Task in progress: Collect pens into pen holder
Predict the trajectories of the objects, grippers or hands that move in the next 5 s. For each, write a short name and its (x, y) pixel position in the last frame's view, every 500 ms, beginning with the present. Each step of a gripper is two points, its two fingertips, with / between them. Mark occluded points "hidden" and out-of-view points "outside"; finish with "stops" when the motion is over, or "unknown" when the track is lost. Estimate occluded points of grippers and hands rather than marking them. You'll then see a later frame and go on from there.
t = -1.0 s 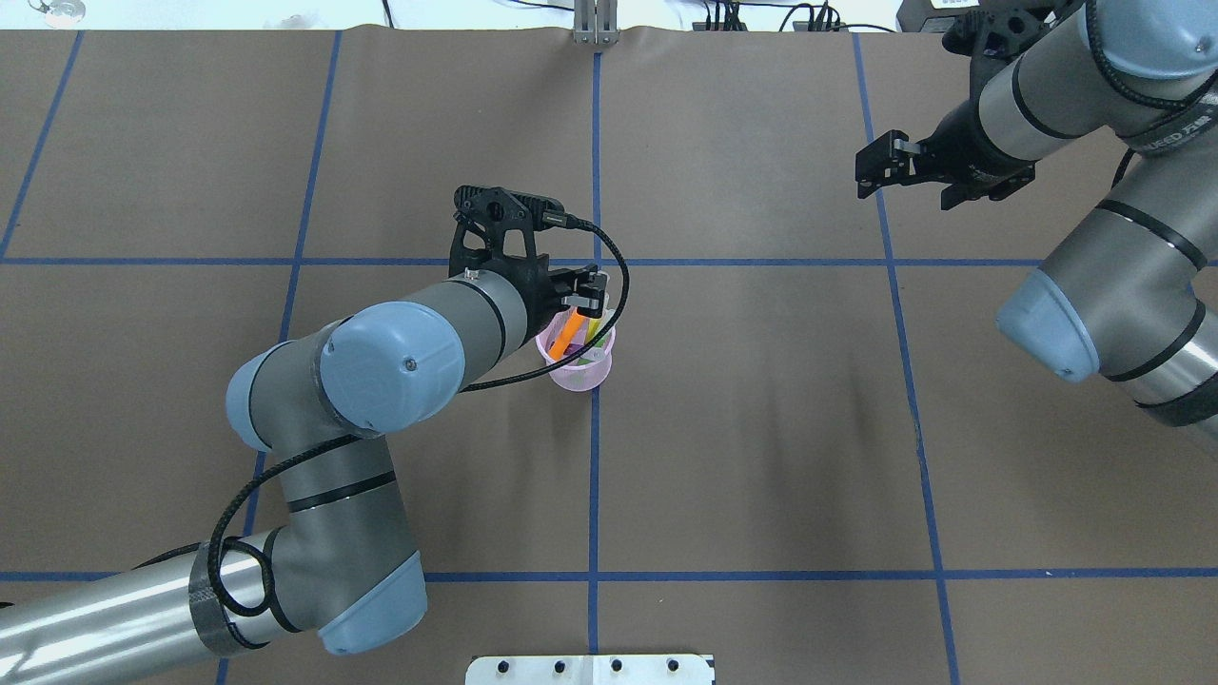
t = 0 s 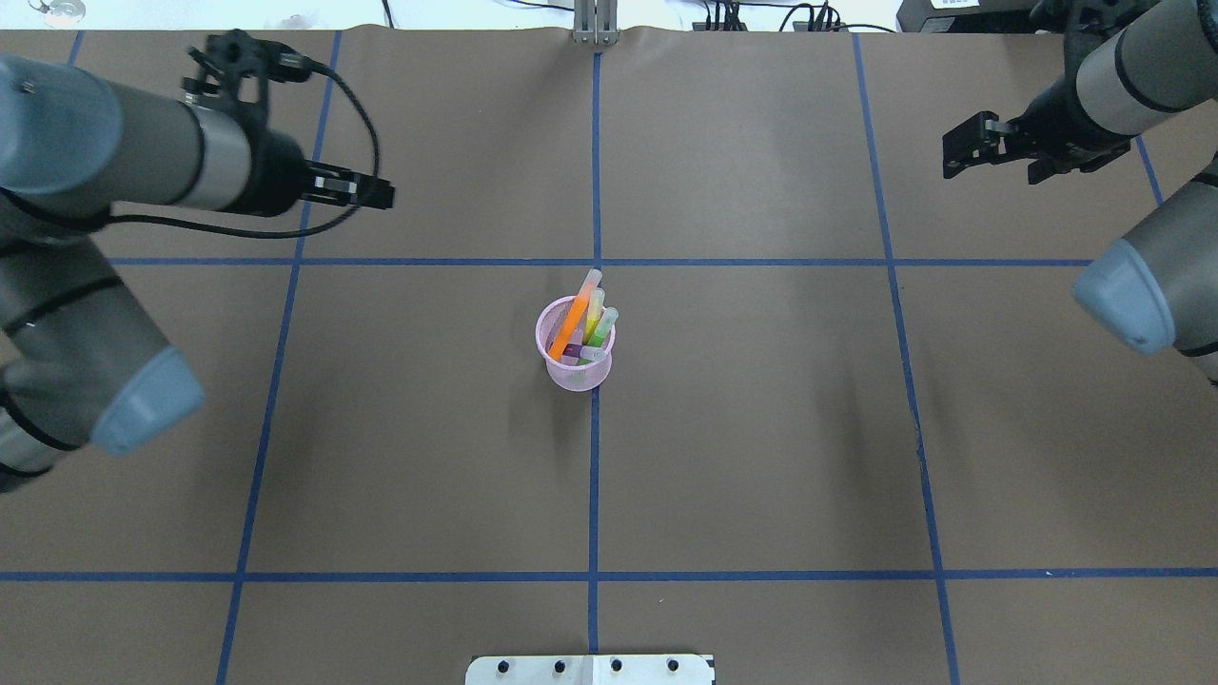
robot's left gripper: (335, 187)/(388, 197) (5, 140)/(65, 163) outside outside outside outside outside stops
robot's right gripper: (949, 172)/(1028, 176) (1111, 172)/(1191, 166) outside outside outside outside outside stops

